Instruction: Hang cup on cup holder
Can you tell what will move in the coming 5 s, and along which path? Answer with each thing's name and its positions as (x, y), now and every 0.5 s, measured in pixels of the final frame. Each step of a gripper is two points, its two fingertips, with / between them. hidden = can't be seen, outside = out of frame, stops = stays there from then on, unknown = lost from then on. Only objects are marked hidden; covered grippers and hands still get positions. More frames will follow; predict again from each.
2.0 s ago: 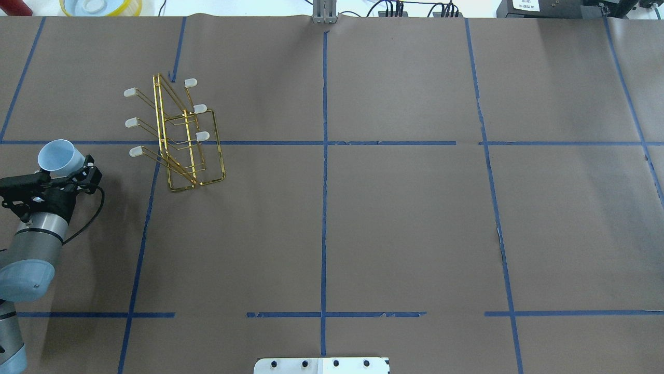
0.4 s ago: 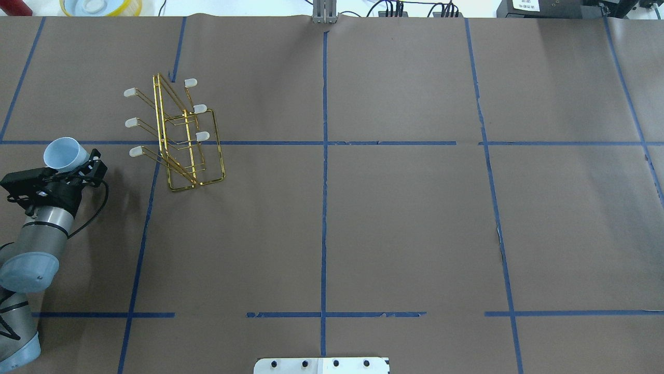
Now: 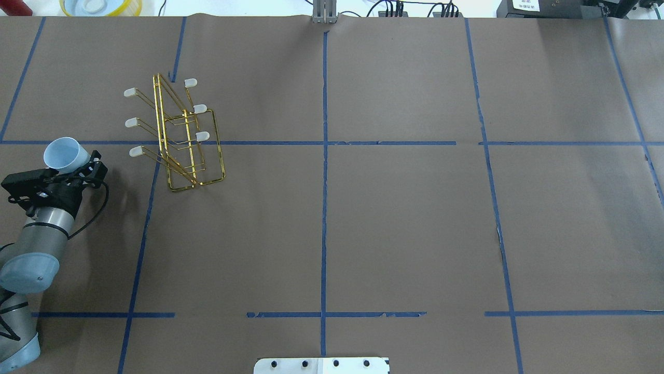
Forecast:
light blue cup: (66, 156) (68, 154) (57, 146) (44, 136) (27, 126) (16, 104) (8, 86) (1, 73) (17, 94) (46, 117) (77, 127)
robot's left gripper: (61, 159)/(98, 153) (65, 160)/(98, 154) (68, 153)/(95, 149) (48, 139)/(79, 140) (17, 121)/(55, 131) outside/(31, 110) outside/(3, 87) outside (2, 66)/outside (43, 96)/(34, 111) (78, 109)/(66, 121)

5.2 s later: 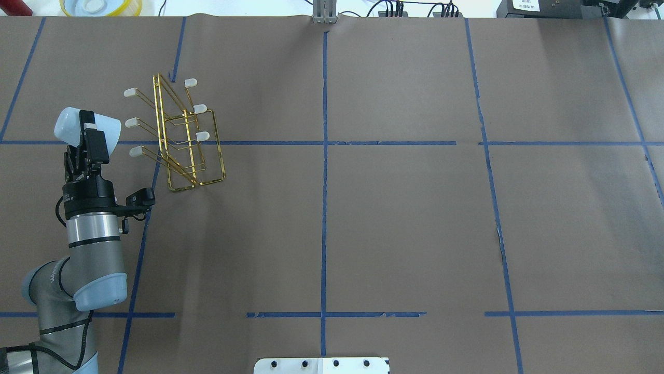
light blue cup: (88, 130) (105, 137) (114, 142) (122, 147) (135, 151) (149, 155) stops
robot's left gripper: (87, 111)/(75, 123) (104, 120)/(92, 131) (118, 123)/(104, 134) (126, 130)/(113, 140) (130, 133)/(117, 144) (134, 136)/(116, 150) (116, 133)/(101, 148) (49, 127)/(52, 145) (12, 125)/(55, 148) (45, 140)/(99, 162) (90, 166)/(128, 182)

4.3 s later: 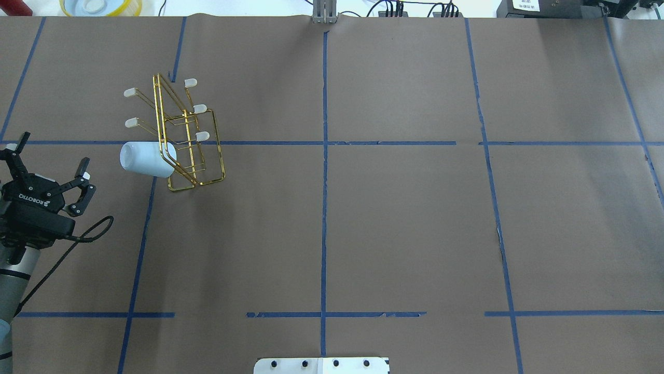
robot's left gripper: (32, 134)/(85, 157) (79, 158)/(123, 175) (88, 163)/(122, 179) (52, 144)/(83, 160) outside outside outside outside outside outside outside

